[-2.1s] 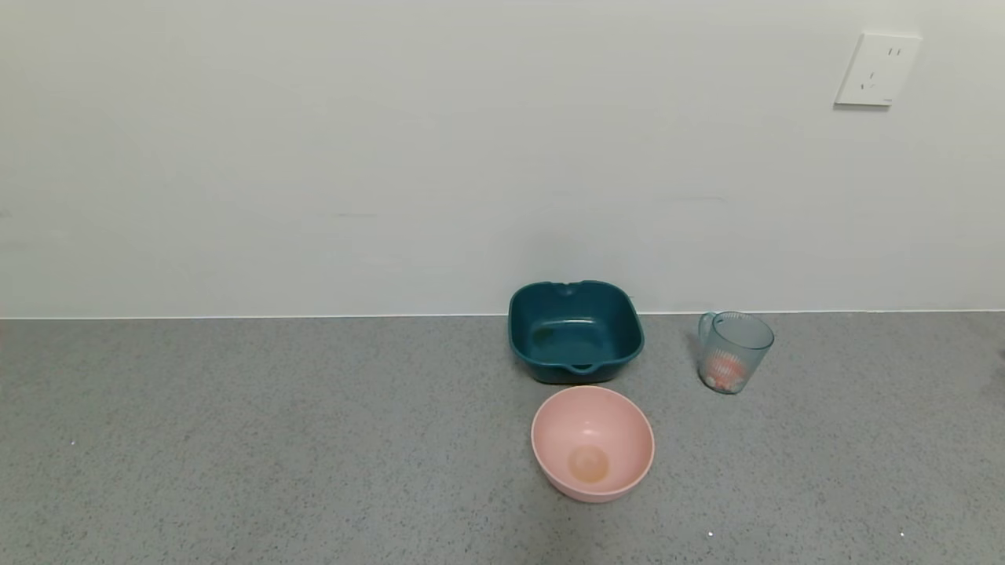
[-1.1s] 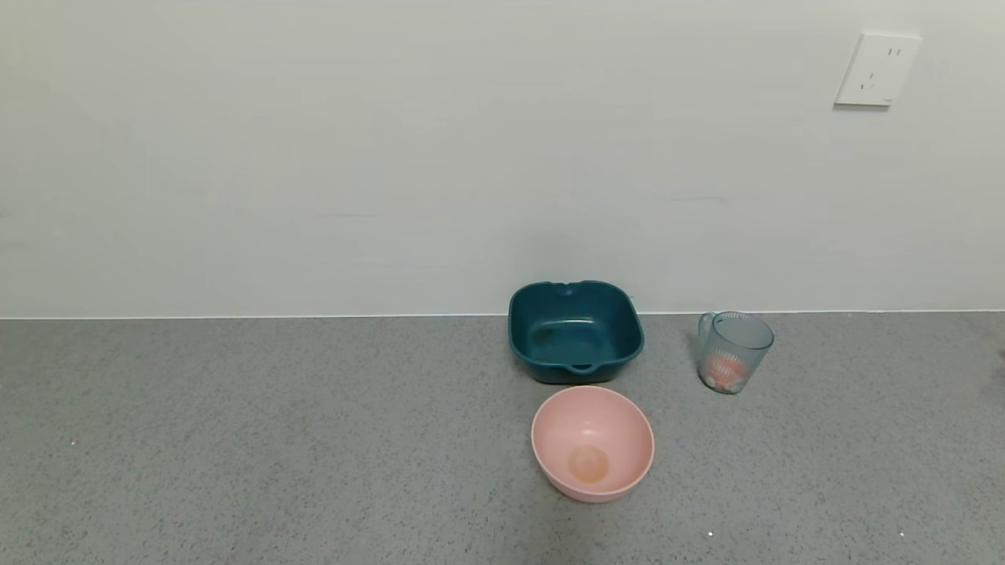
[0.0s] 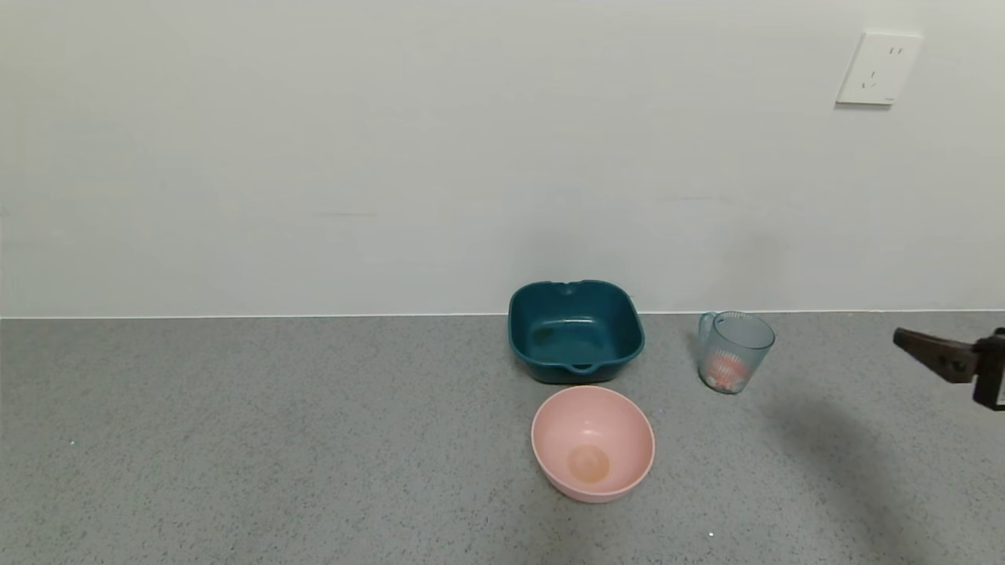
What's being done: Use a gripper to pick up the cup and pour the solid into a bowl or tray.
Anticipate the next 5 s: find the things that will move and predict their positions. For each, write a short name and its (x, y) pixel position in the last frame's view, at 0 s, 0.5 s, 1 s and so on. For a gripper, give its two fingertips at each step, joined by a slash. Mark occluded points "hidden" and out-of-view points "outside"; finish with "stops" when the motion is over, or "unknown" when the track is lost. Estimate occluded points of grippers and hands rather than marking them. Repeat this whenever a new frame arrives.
robot's right gripper: (903, 336)/(1003, 335) (810, 388)/(888, 386) (762, 401)/(829, 398) (730, 392)/(790, 387) (718, 382)/(775, 378) (710, 367)/(766, 362) (705, 354)/(759, 350) (702, 346)/(756, 341) (707, 344)/(750, 341) stops

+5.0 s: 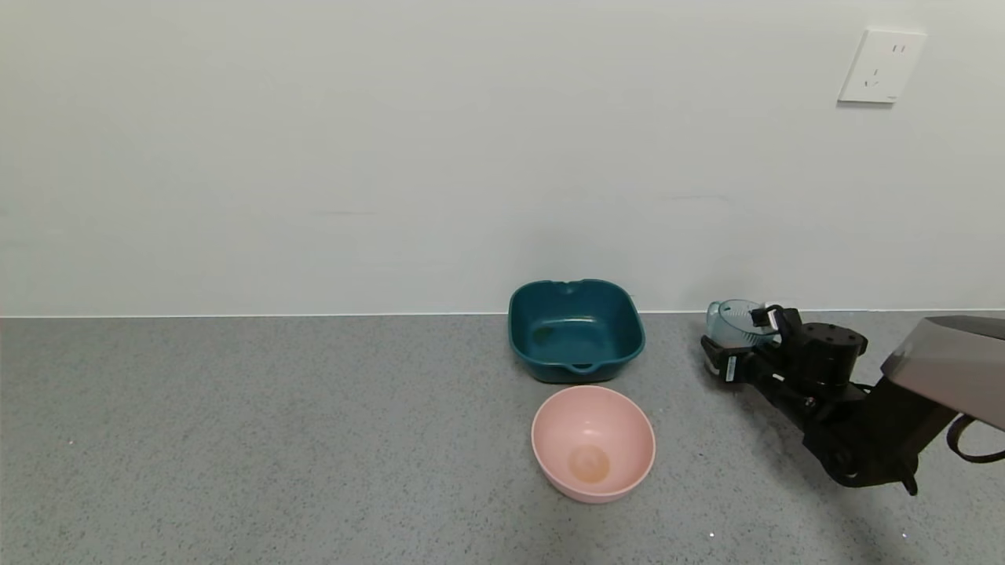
translucent teal cup: (736, 339) (738, 318) (734, 286) (716, 265) (689, 262) (661, 259) (640, 260) (633, 268) stops
robot's right gripper: (707, 339)/(751, 336) (709, 322)/(754, 315) (706, 291)/(753, 279) (695, 278)/(741, 256) (681, 286)/(722, 256) (652, 282)/(689, 247) (642, 280)/(671, 241) (642, 283)/(661, 240) (643, 281)/(650, 237) (646, 279)/(642, 234) (647, 281)/(636, 237)

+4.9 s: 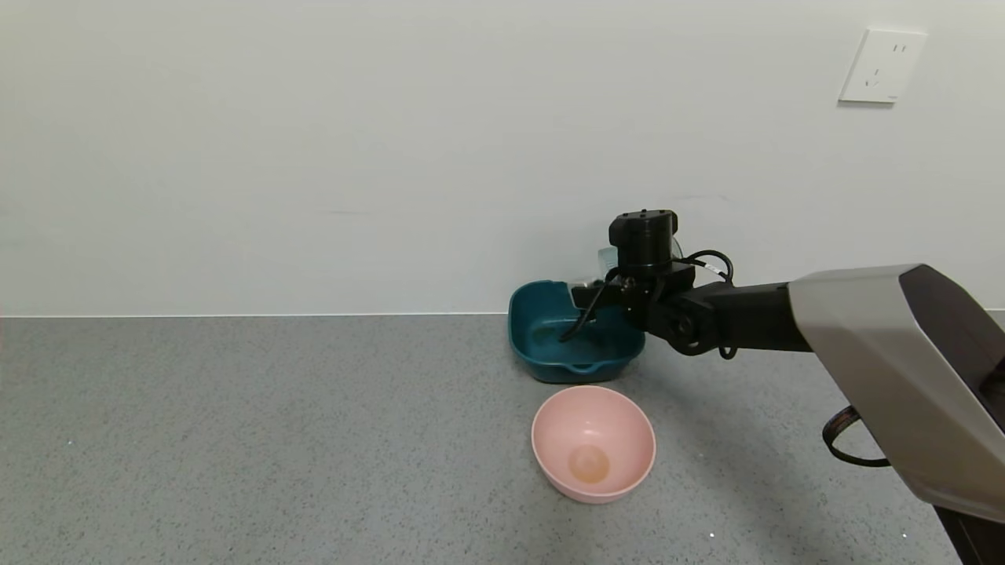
translucent teal cup: (631, 273) (635, 272) (634, 271) (633, 270) (633, 270) (635, 269) (654, 284) (677, 301) (700, 312) (722, 317) (743, 293)
orange and white pellets: hidden (584, 331) (574, 335) (568, 340) stops
robot's right gripper: (647, 281)/(637, 236) (649, 280)/(633, 237) (651, 276)/(629, 234) (650, 277)/(626, 236) (649, 276)/(625, 235) (649, 274)/(628, 230) (652, 293)/(648, 244) (671, 313)/(693, 264) (692, 339)/(739, 304) (692, 325)/(752, 310) (702, 295)/(764, 290)

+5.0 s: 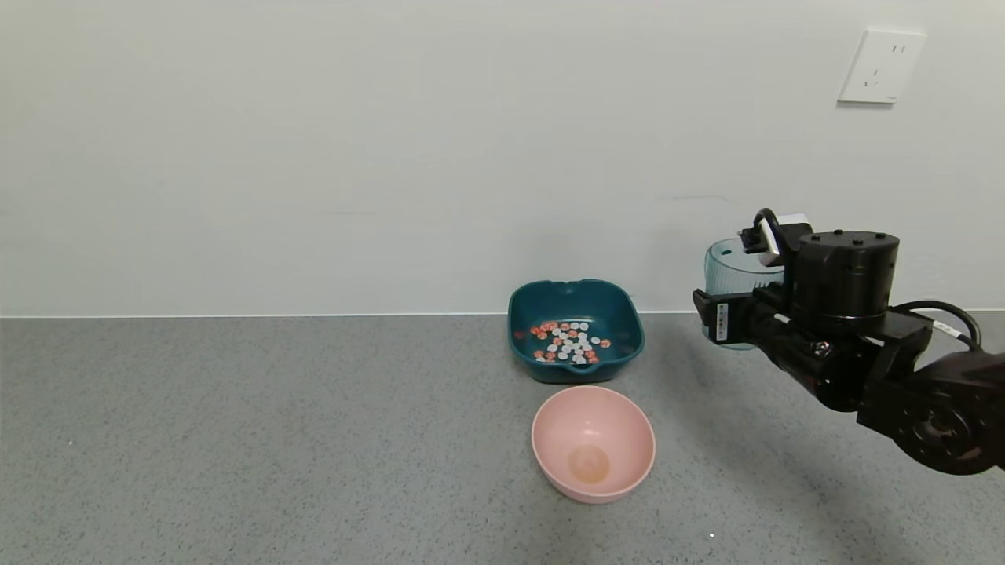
translucent teal cup: (743, 293) (722, 316) (710, 330) (704, 340) (702, 347) (701, 353) stops
robot's right gripper: (702, 295)/(764, 290) (692, 314)/(747, 312) (683, 330)/(735, 329) (679, 337)/(729, 337) (676, 349)/(725, 348) (672, 353)/(727, 352) (668, 354)/(727, 351) (683, 364)/(746, 355) (736, 370)/(810, 353) (878, 404)/(971, 376) outside

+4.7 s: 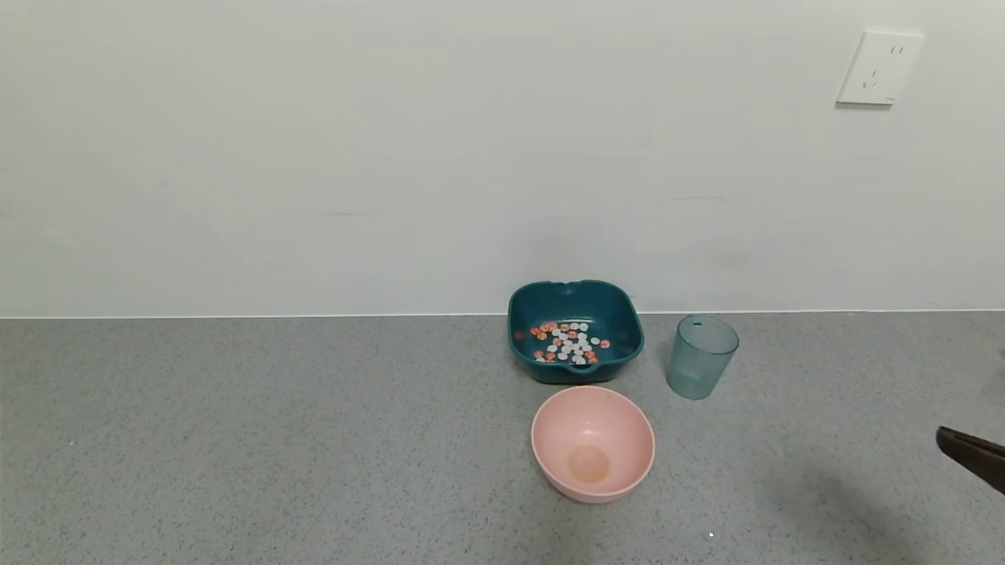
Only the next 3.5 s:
robot's right gripper: (938, 430)/outside outside outside outside outside outside outside outside

